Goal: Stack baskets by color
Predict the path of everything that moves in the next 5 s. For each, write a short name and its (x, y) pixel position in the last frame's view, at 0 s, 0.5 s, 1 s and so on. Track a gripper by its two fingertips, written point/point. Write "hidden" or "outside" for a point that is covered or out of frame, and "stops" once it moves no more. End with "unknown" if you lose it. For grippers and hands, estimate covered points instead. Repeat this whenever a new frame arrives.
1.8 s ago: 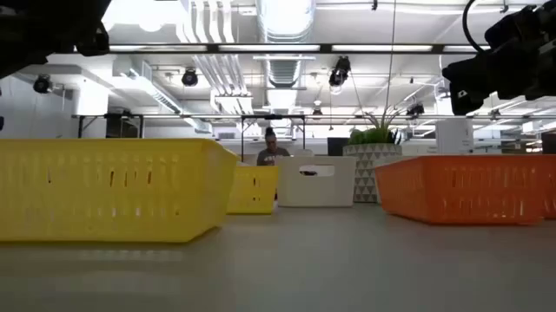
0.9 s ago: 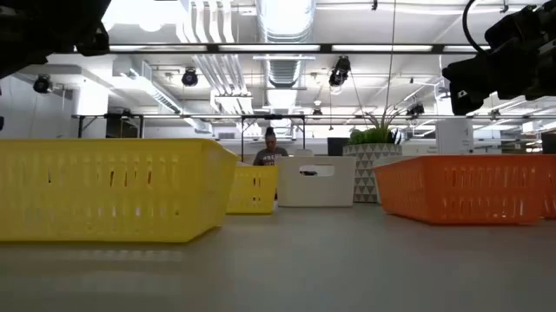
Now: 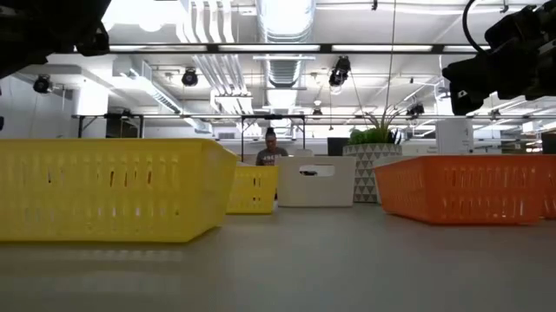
robot's left gripper: (106, 4)/(105, 3) (106, 3)/(105, 3) outside outside outside outside outside outside outside outside outside
robot's right gripper: (446, 88)/(443, 90) (446, 88)/(443, 90) (445, 86)/(442, 89) (441, 59)/(438, 62) (427, 52)/(425, 54) (420, 15)/(418, 17) (368, 12)/(367, 15) (305, 5)/(304, 8) (247, 42)/(248, 46) (227, 139)/(233, 142) (235, 184)/(237, 183)

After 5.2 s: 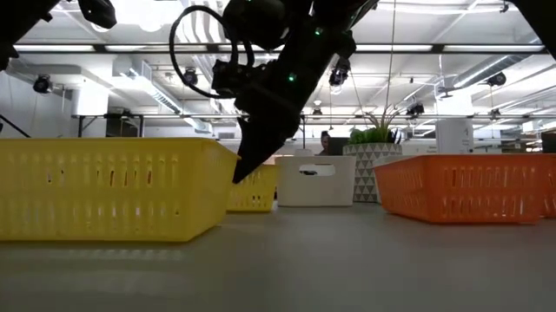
yellow slotted basket: (104, 190) (104, 190) (104, 190) (104, 190) (104, 190) (104, 190) (106, 189) (149, 186) stops
yellow slotted basket: (220, 188) (182, 121) (144, 53) (117, 33) (113, 76) (106, 123) (108, 123) (149, 181) stops
robot's left gripper: outside outside outside outside outside outside outside outside outside outside (208, 19)/(208, 18)
robot's right gripper: (235, 179)/(235, 179) (227, 76)/(227, 76) outside outside (150, 43)/(150, 43) (136, 73)/(149, 77) outside/(117, 1) (139, 102)/(139, 102) (174, 20)/(174, 20) (255, 22)/(255, 22) outside

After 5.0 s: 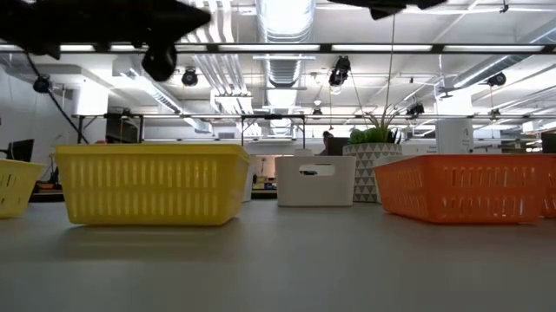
white bin with handle cutouts: (315, 181) (315, 181) (315, 181) (315, 181) (315, 181) (315, 181) (313, 167) (291, 104) (242, 89) (226, 107) (219, 121)
robot's left gripper: (208, 19)/(208, 18) (257, 44)/(257, 43) (293, 60)/(291, 52) (341, 106)/(347, 102) (343, 146)/(349, 146) (343, 158)/(347, 158) (342, 149)/(342, 149) (317, 76)/(317, 76) (253, 67)/(253, 67) (237, 87)/(237, 87) (222, 110)/(222, 110)

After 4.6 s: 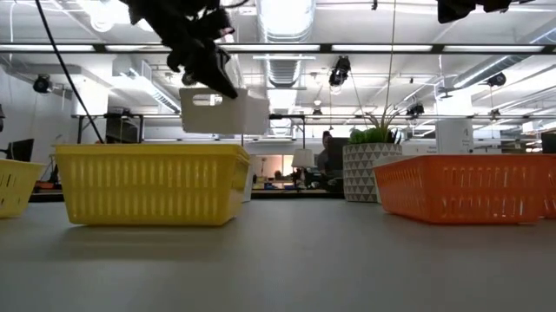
white bin with handle cutouts: (224, 112) (218, 123) (212, 134) (212, 145) hidden hidden hidden hidden hidden hidden hidden
robot's left gripper: (233, 94)/(233, 94) (223, 111)/(223, 111) (226, 117)/(226, 117) (226, 132)/(226, 132) (227, 130)/(225, 130) (221, 106)/(220, 103) (205, 92)/(205, 87) (146, 102)/(143, 103) (125, 147)/(117, 148) (131, 168)/(124, 169) (130, 180)/(123, 181)

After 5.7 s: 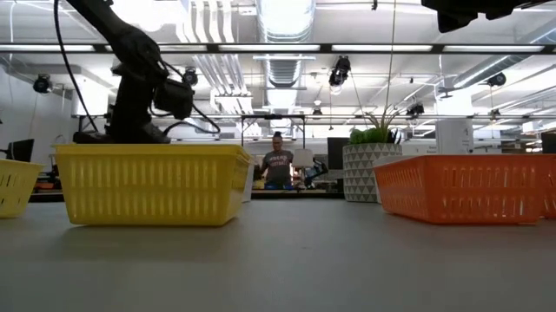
orange slotted basket: hidden hidden (238, 50) (259, 39) (294, 20) (323, 9) (324, 27) (321, 27) (325, 35) (347, 52) (379, 77)
robot's left gripper: (117, 173)/(117, 173) (157, 105)/(157, 105) (203, 65)/(203, 65) (217, 8)/(217, 8) outside (278, 1)/(278, 1) (277, 20)/(277, 20) (278, 20)/(277, 20) (284, 13)/(270, 17) outside outside
robot's right gripper: outside outside outside outside outside outside outside outside outside (364, 14)/(363, 14) (375, 55)/(375, 55)

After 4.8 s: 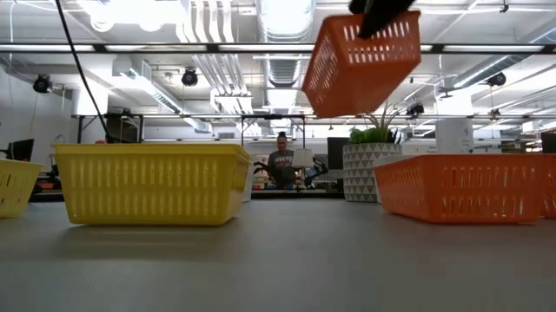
orange slotted basket: (362, 63) (406, 84) (441, 100) (457, 136) (462, 165) (464, 181) stops
robot's left gripper: outside outside outside outside outside outside outside (244, 34)/(242, 28) (229, 9)/(230, 6) (204, 22)/(207, 23) (183, 26)/(186, 28)
robot's right gripper: (365, 35)/(365, 35) (403, 63)/(403, 63) (450, 83)/(450, 83) (468, 120)/(468, 120) (476, 134)/(464, 134) (442, 99)/(432, 100) (393, 13)/(391, 16) (402, 47)/(403, 49) (392, 71)/(401, 78) (367, 110)/(381, 113) (366, 152)/(381, 148)

